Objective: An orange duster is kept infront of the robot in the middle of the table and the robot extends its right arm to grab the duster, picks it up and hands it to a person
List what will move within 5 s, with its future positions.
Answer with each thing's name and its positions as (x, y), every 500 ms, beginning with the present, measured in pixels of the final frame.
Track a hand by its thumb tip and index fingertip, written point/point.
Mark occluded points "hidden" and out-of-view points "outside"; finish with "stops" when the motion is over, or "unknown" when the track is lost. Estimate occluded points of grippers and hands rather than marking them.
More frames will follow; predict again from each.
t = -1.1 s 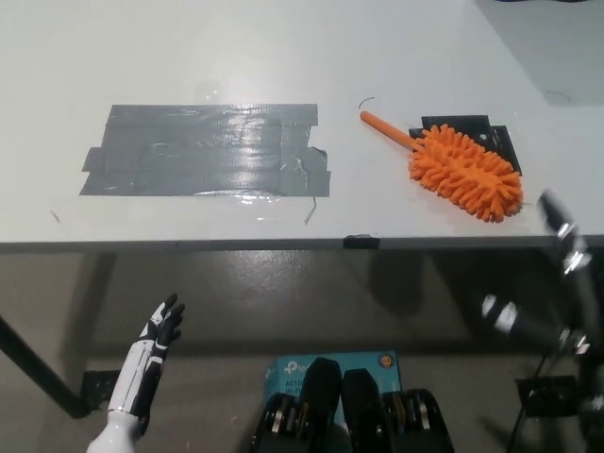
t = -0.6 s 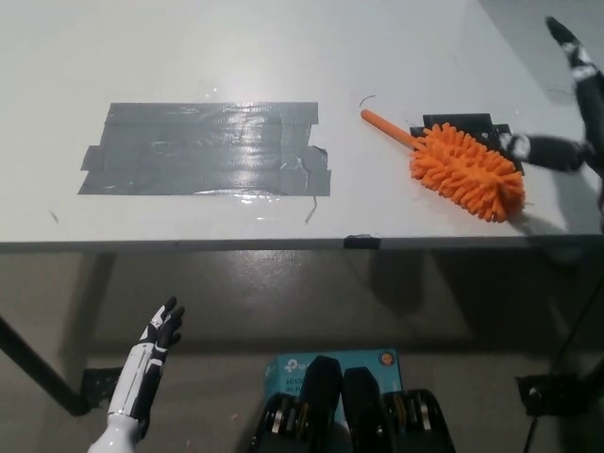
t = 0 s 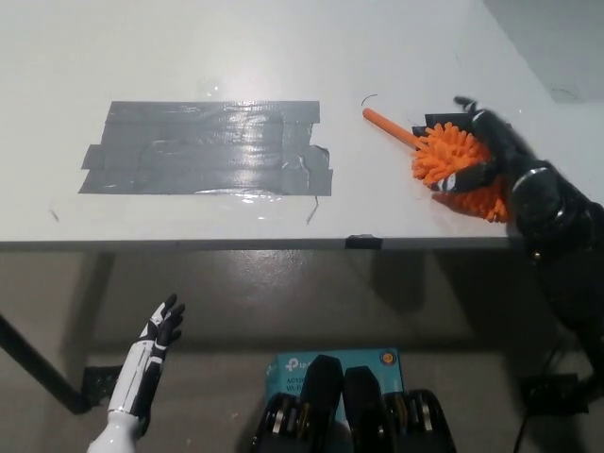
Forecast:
orange duster: (456, 168) (456, 168) (456, 168) (460, 157) (470, 160) (476, 157) (433, 146) (410, 129) (407, 123) hidden hidden
left robot hand: (162, 305)/(175, 294) (167, 287)/(179, 277) (167, 287)/(179, 277) (162, 284)/(175, 275) (161, 282)/(174, 273) (161, 281)/(174, 271) (161, 283)/(174, 273) (161, 276)/(174, 266) (161, 271)/(174, 261) stops
right robot hand: (431, 187)/(456, 99) (428, 197)/(460, 125) (428, 197)/(463, 125) (444, 170)/(469, 120) (461, 163)/(482, 121) (474, 140)/(494, 117) (444, 128)/(466, 126) (425, 113)/(444, 117) (424, 110)/(429, 102) (428, 114)/(412, 85) (438, 167)/(445, 111)
human hand: outside outside outside outside outside outside outside (383, 32)/(352, 41) (389, 56)/(365, 63) outside outside

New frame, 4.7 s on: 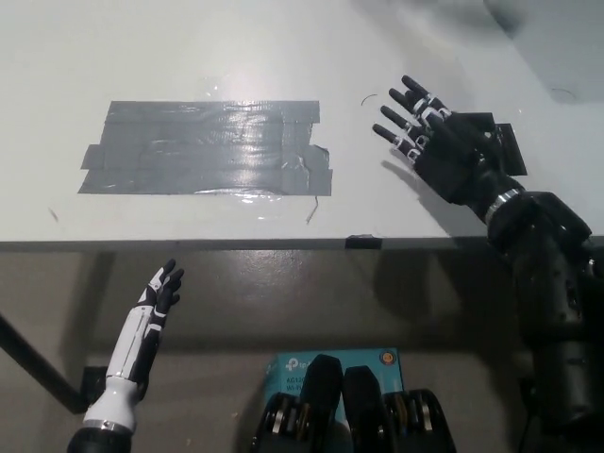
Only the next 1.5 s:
left robot hand: (161, 269)/(174, 260) (161, 270)/(174, 260) (161, 278)/(174, 269) (164, 283)/(176, 273)
right robot hand: (429, 116)/(405, 78) (444, 200)/(472, 133) (460, 291)/(502, 216) (455, 325)/(499, 255)

